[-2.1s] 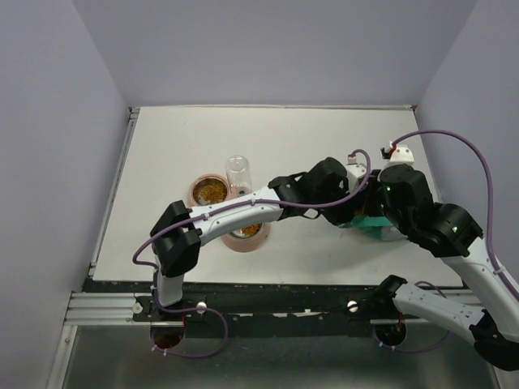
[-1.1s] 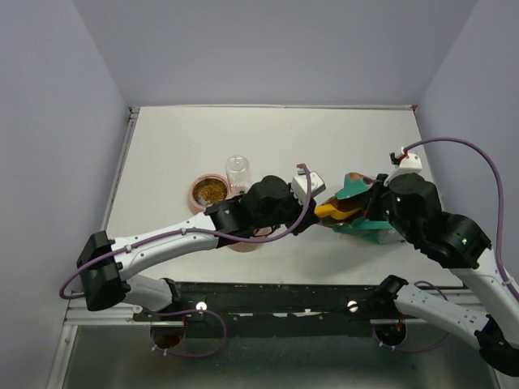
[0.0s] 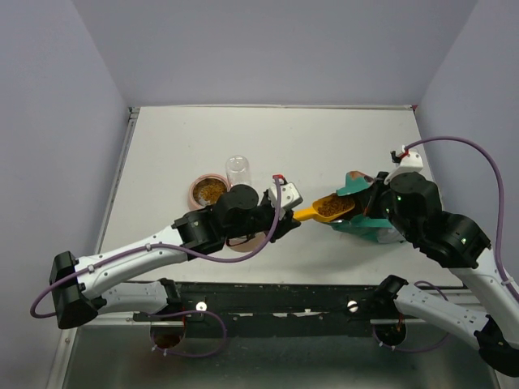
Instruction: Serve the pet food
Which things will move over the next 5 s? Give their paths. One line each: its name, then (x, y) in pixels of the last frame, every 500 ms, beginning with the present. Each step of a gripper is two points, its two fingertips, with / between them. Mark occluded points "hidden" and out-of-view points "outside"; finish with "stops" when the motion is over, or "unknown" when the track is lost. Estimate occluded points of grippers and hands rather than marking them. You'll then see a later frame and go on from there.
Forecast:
yellow scoop: (322, 210) (322, 209) (321, 208) (324, 206) (325, 205) (318, 207) (314, 206) (298, 203) (275, 206) (251, 213) (244, 213)
robot's left gripper: (295, 214)/(300, 222) (294, 213)/(298, 221) (292, 213)/(296, 221) (298, 211)/(302, 219) (294, 212)/(299, 220) (291, 213)/(296, 221) (286, 214)/(291, 222) (273, 212)/(278, 220) (246, 214)/(252, 222) (230, 227)/(236, 233) (222, 228)/(229, 233)

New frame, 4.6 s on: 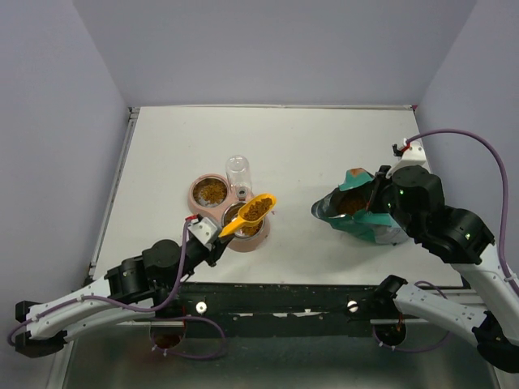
yellow scoop: (248, 214) (243, 212) (239, 211) (237, 212) (235, 215) (235, 220) (233, 227) (231, 234) (233, 238) (235, 239) (237, 231)
robot's left gripper: (229, 228)/(235, 234) (221, 228)/(228, 233) (224, 228)/(231, 232) (222, 228)/(229, 231) (220, 232)/(227, 234) (220, 235)/(227, 237) (220, 240)/(227, 242) (217, 245)/(224, 247) (219, 249)/(226, 250) (223, 247)/(231, 247) (226, 237)/(234, 238)
robot's right gripper: (363, 185)/(363, 185) (363, 184)/(363, 184) (363, 184)/(363, 184) (363, 184)/(363, 184) (363, 184)/(363, 184) (363, 184)/(363, 184) (364, 184)/(364, 184) (364, 185)/(364, 185) (367, 185)/(367, 185) (372, 187)/(372, 187) (375, 187)/(375, 187)

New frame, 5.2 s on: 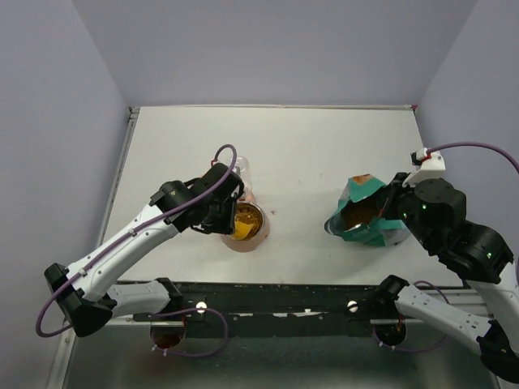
yellow scoop: (238, 229) (246, 219) (253, 210) (260, 201) (299, 200) (307, 208) (304, 216) (301, 219) (299, 217) (300, 216) (293, 216)
green pet food bag: (369, 213) (369, 213) (369, 212) (369, 211) (369, 211) (367, 211) (369, 211) (366, 212) (362, 212) (354, 211) (336, 211)
robot's left gripper: (226, 229)/(235, 230) (223, 225)/(231, 227) (231, 220)/(238, 222) (242, 214)/(248, 218) (283, 208)/(289, 213) (291, 215)/(298, 220) (288, 212)/(308, 228) (317, 175)/(333, 194) (330, 190)/(342, 200) (337, 178)/(337, 178) (333, 153)/(344, 159)
robot's right gripper: (376, 187)/(376, 187) (376, 187)/(376, 187) (374, 187)/(374, 187) (375, 185)/(375, 185) (374, 184)/(374, 184) (373, 182)/(373, 182) (376, 184)/(376, 184) (369, 185)/(369, 185) (364, 184)/(364, 184) (354, 181)/(354, 181) (344, 176)/(344, 176)

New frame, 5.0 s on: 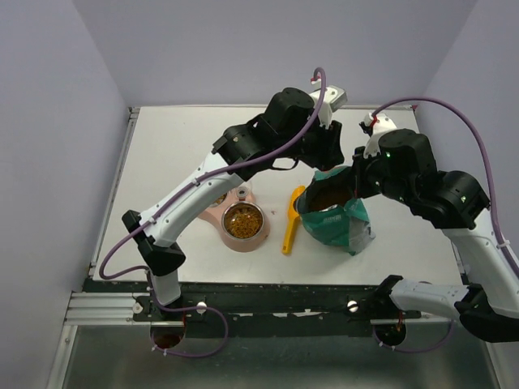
green pet food bag: (336, 211) (336, 211) (340, 212) (344, 212) (346, 205) (348, 202) (347, 197) (345, 195) stops
robot's left gripper: (332, 153)/(344, 159) (297, 168)/(319, 186) (315, 184)/(325, 192) (325, 175)/(325, 175) (331, 153)/(331, 153) (340, 143)/(340, 143) (341, 136)/(341, 136) (337, 134)/(337, 134) (335, 116)/(352, 122) (335, 100)/(340, 117) (331, 124)/(326, 136)
robot's right gripper: (344, 176)/(344, 176) (344, 176)/(344, 176) (349, 179)/(349, 179) (338, 178)/(358, 180) (353, 180)/(376, 183) (375, 190)/(375, 190) (353, 174)/(383, 169) (353, 179)/(385, 173) (365, 178)/(365, 178) (371, 189)/(371, 189) (373, 194)/(373, 194)

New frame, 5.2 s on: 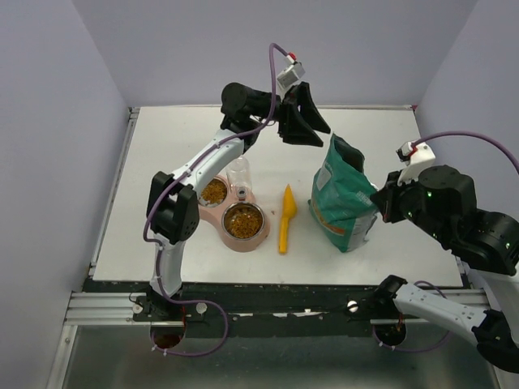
green pet food bag: (343, 196) (344, 197) (344, 198) (344, 199) (344, 199) (345, 201) (345, 201) (346, 203) stops
robot's left gripper: (330, 129)/(323, 142) (331, 132)/(327, 146) (351, 138)/(345, 150) (347, 144)/(342, 153) (341, 145)/(336, 150) (340, 146)/(340, 146) (336, 149)/(336, 149) (339, 141)/(335, 147) (334, 155)/(333, 156) (333, 154)/(333, 154) (331, 154)/(327, 160)
robot's right gripper: (373, 194)/(373, 194) (373, 194)/(373, 194) (374, 196)/(374, 196) (375, 197)/(375, 197) (375, 197)/(375, 197) (385, 196)/(385, 196) (354, 178)/(376, 172) (365, 176)/(365, 176) (362, 183)/(369, 180) (342, 176)/(355, 167) (346, 173)/(346, 173)

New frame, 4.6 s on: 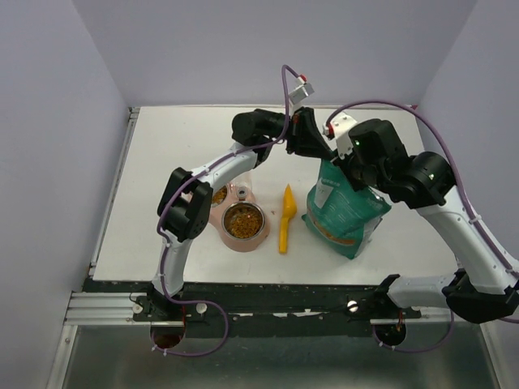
robot's left gripper: (333, 155)/(333, 155) (333, 158)/(330, 161) (332, 156)/(332, 156) (330, 161)/(330, 161) (331, 161)/(331, 161) (330, 163)/(330, 163) (330, 165)/(330, 165) (328, 166)/(328, 166) (332, 167)/(332, 167) (328, 167)/(328, 167) (327, 169)/(327, 169)
robot's right gripper: (345, 171)/(348, 169) (344, 175)/(348, 172) (367, 184)/(370, 183) (363, 191)/(372, 185) (373, 192)/(373, 192) (344, 178)/(354, 171) (347, 180)/(347, 180) (335, 179)/(353, 166) (336, 174)/(336, 174) (343, 164)/(343, 164) (335, 176)/(346, 168)

